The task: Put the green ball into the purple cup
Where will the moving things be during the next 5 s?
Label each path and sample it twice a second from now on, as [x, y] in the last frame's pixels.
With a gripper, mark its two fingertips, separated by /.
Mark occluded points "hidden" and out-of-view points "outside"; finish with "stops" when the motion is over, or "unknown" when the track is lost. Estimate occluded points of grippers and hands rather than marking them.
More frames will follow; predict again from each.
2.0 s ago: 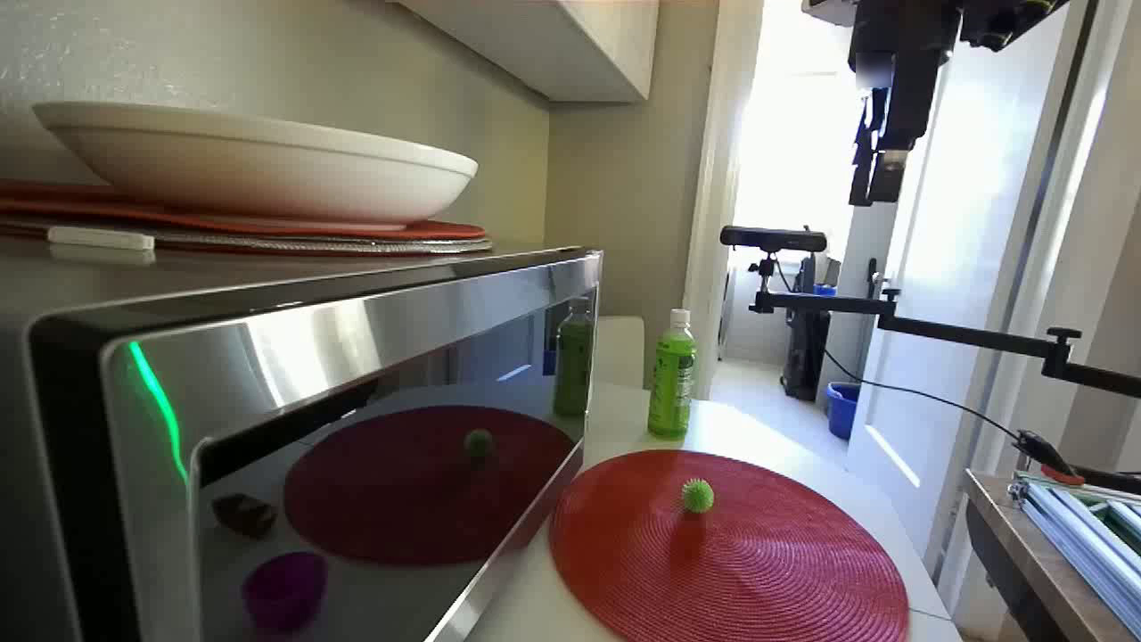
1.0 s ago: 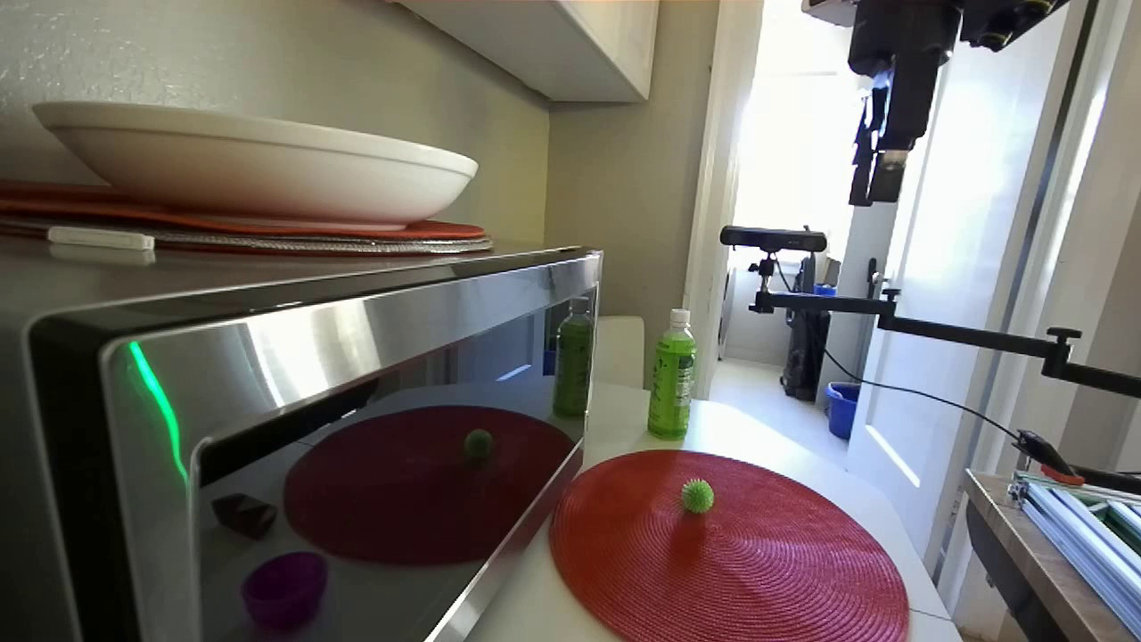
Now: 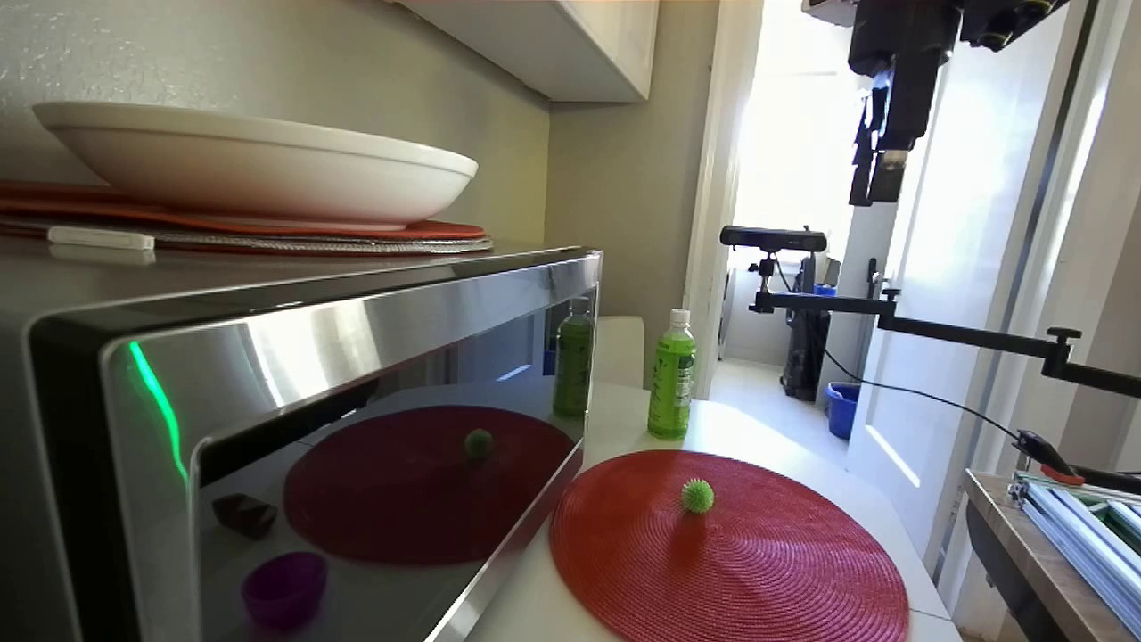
gripper: [857, 205]/[879, 202] [857, 205]/[879, 202] [857, 205]/[879, 202] [857, 205]/[879, 202] [857, 205]/[879, 202] [818, 303]/[831, 320] [772, 354]/[771, 379] [770, 379]/[768, 407] [770, 386]/[768, 415] [748, 428]/[738, 463] [735, 448]/[720, 485]

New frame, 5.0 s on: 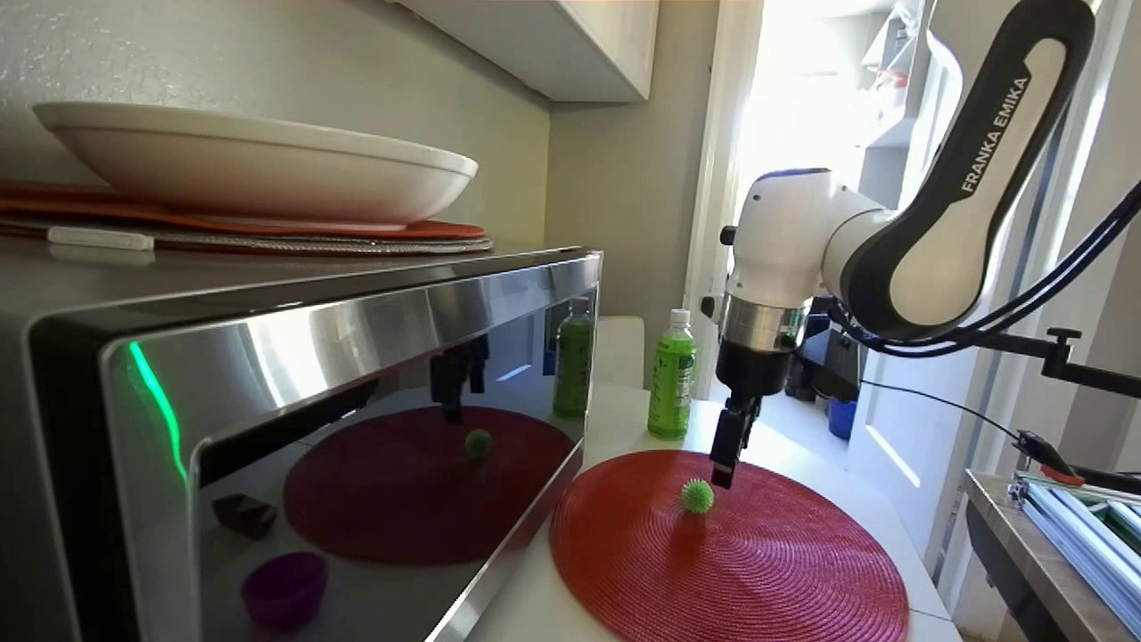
spiky green ball: [697, 496] [697, 496] [697, 496] [701, 497] [705, 483] [726, 500] [740, 546] [737, 593] hidden hidden hidden
gripper: [735, 448]/[720, 485] [724, 477]/[707, 517] [709, 478]/[690, 515] [695, 497]/[688, 513] [691, 487]/[686, 497] [713, 495]/[711, 508] [722, 546]/[722, 567] [716, 597]/[717, 623] [706, 640]/outside outside outside

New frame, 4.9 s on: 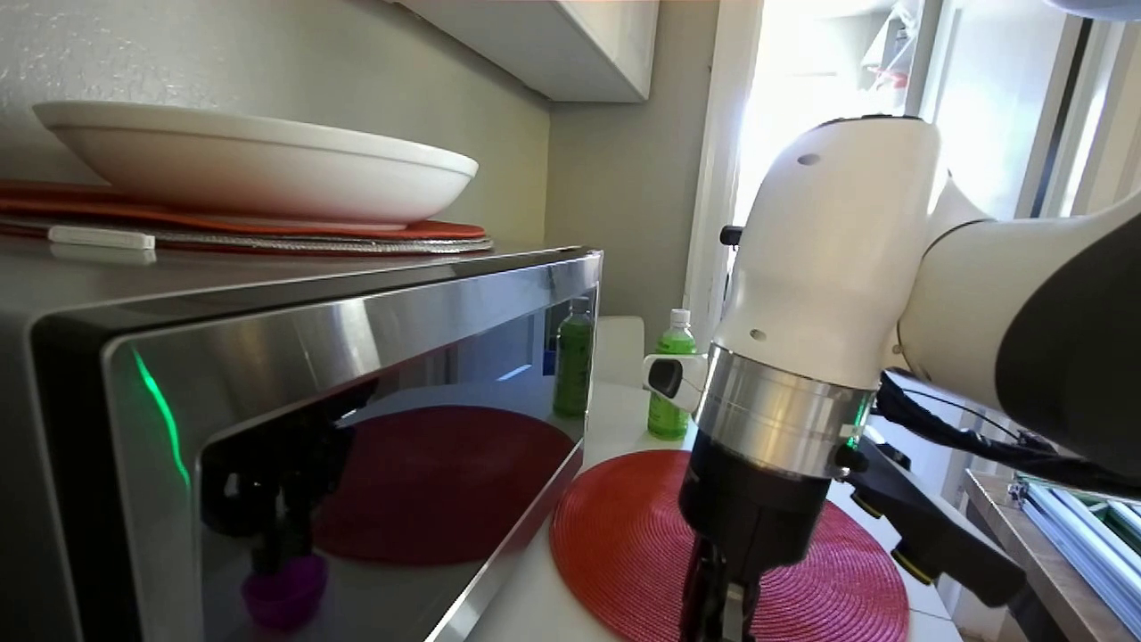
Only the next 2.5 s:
gripper: outside outside [671, 589]/outside [675, 460]/[658, 527] [694, 381]/[667, 427] [710, 361]/[680, 400]

